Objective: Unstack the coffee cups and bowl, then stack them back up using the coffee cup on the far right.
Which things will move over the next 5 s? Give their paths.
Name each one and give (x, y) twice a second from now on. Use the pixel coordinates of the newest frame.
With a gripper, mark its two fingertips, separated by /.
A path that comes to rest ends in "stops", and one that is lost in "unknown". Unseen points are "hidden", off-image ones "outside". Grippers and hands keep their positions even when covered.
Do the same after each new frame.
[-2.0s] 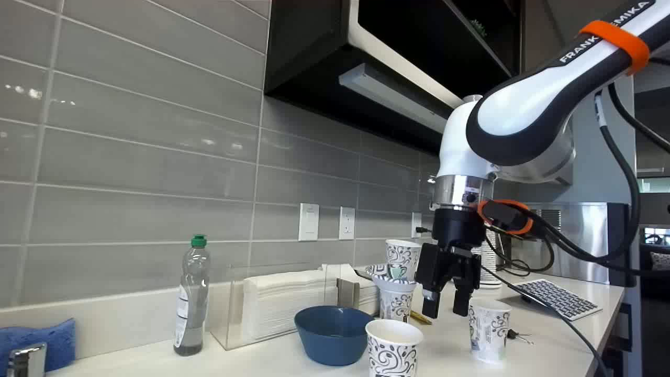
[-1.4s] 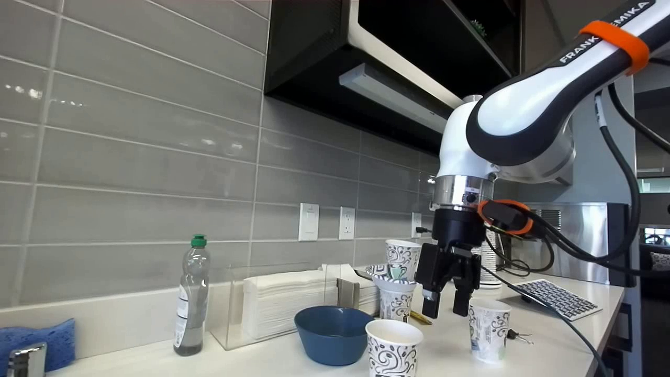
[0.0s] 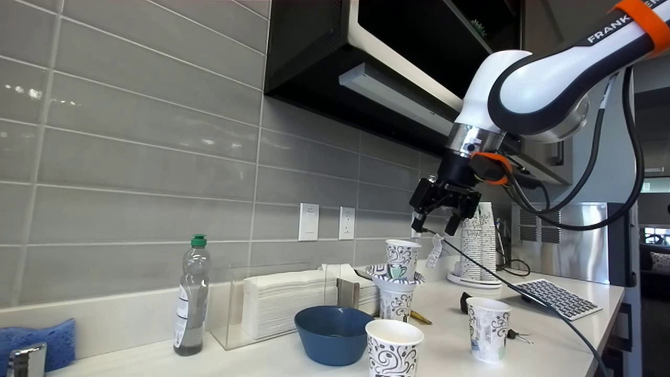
patterned paper coffee cup: (402, 263) (402, 263) (402, 263) (402, 263) (402, 263) (402, 263) (404, 262) (404, 258) (398, 247) (405, 236) (423, 250)
gripper: (448, 234)/(417, 230) (448, 234)/(417, 230) (442, 230)/(411, 226) (430, 231)/(400, 228) (438, 237)/(408, 234) (443, 248)/(412, 246) (435, 253)/(419, 251) (424, 250)/(422, 250) (415, 240)/(414, 239) (420, 213)/(419, 212) (448, 227)/(447, 227)

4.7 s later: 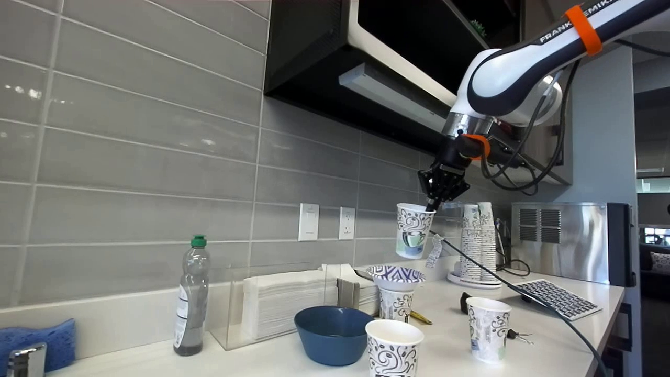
patterned paper coffee cup: (412, 231) (432, 266) (452, 301) (462, 329) (454, 340) (445, 351) stops
gripper: (431, 214)/(430, 214) (454, 233)/(453, 233) (461, 252)/(460, 252) (475, 302)/(474, 302) (463, 314)/(462, 314) (458, 320)/(457, 320) (464, 319)/(449, 321) (463, 288)/(438, 288) (464, 289)/(438, 289) (458, 267)/(429, 264) (440, 269)/(409, 266)

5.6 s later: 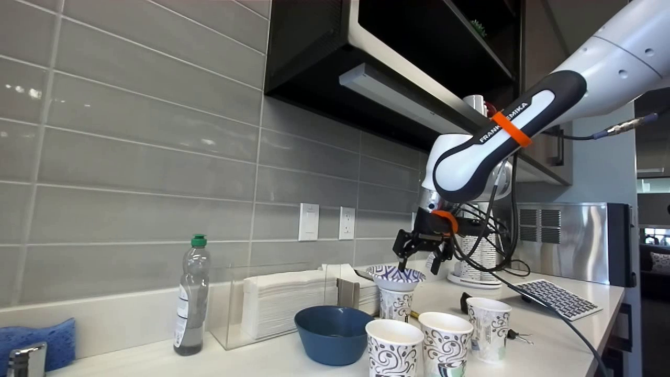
blue and white patterned paper bowl: (396, 279) (394, 277) (392, 276) (394, 272) (406, 263) (418, 265) (426, 280) (433, 295) (438, 307) (441, 313) (443, 314)
gripper: (433, 273)/(403, 271) (422, 278)/(403, 277) (414, 275)/(411, 275) (412, 267)/(412, 267) (430, 255)/(430, 255) (436, 255)/(435, 255) (450, 269)/(450, 269) (458, 290)/(457, 290) (460, 305)/(458, 304) (469, 297)/(451, 289) (498, 285)/(468, 279)

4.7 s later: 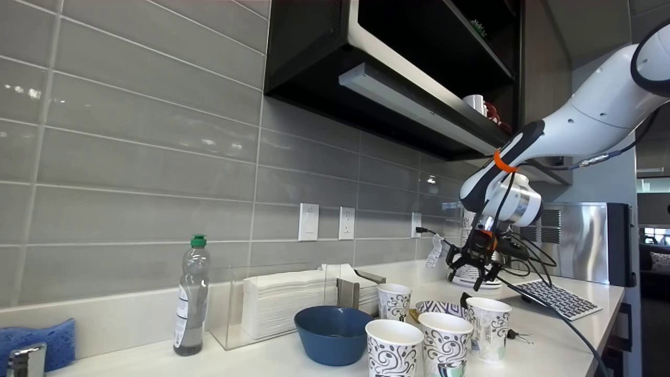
gripper: (476, 290)/(453, 282) (502, 286)/(472, 280) (504, 289)/(474, 283) (517, 292)/(491, 287) (527, 293)/(504, 290) (528, 295)/(505, 292) (531, 307)/(510, 306) (528, 309)/(508, 308) (518, 309)/(498, 309) (509, 314)/(500, 314) (496, 305)/(495, 305)

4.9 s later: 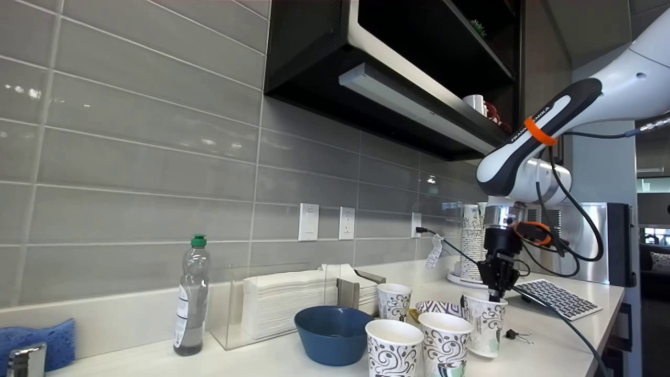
patterned paper coffee cup: (484, 325) (475, 294) (464, 276) (459, 273) (444, 261) (422, 254) (406, 255) (403, 260) (401, 264) (401, 267) (397, 295)
gripper: (497, 307)/(497, 307) (488, 283)/(488, 282) (479, 263)/(478, 263) (479, 263)/(478, 263) (465, 253)/(465, 252) (431, 239)/(430, 238) (418, 241)/(417, 241) (415, 248)/(415, 248) (414, 250)/(414, 250) (413, 253)/(413, 253) (414, 255)/(410, 255)

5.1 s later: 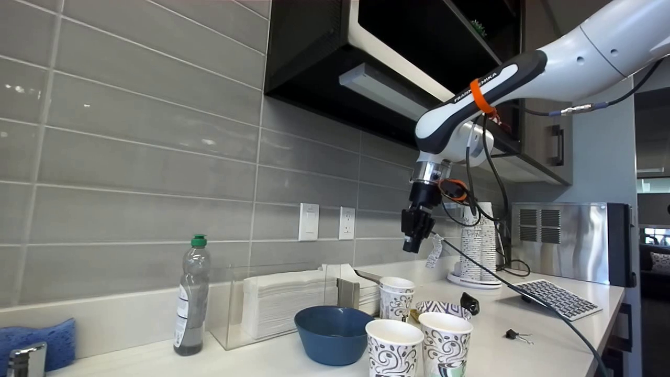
blue and white patterned paper bowl: (443, 314) (443, 314) (443, 314) (443, 314) (443, 314) (443, 314) (443, 314) (442, 312) (441, 310) (434, 296) (425, 278)
gripper: (415, 253)/(409, 252) (418, 248)/(408, 247) (438, 251)/(417, 249) (462, 276)/(440, 275) (468, 294)/(447, 297) (469, 304)/(448, 307) (466, 309)/(452, 312) (461, 308)/(458, 308) (459, 304)/(459, 304) (451, 280)/(451, 280) (445, 259)/(444, 259)

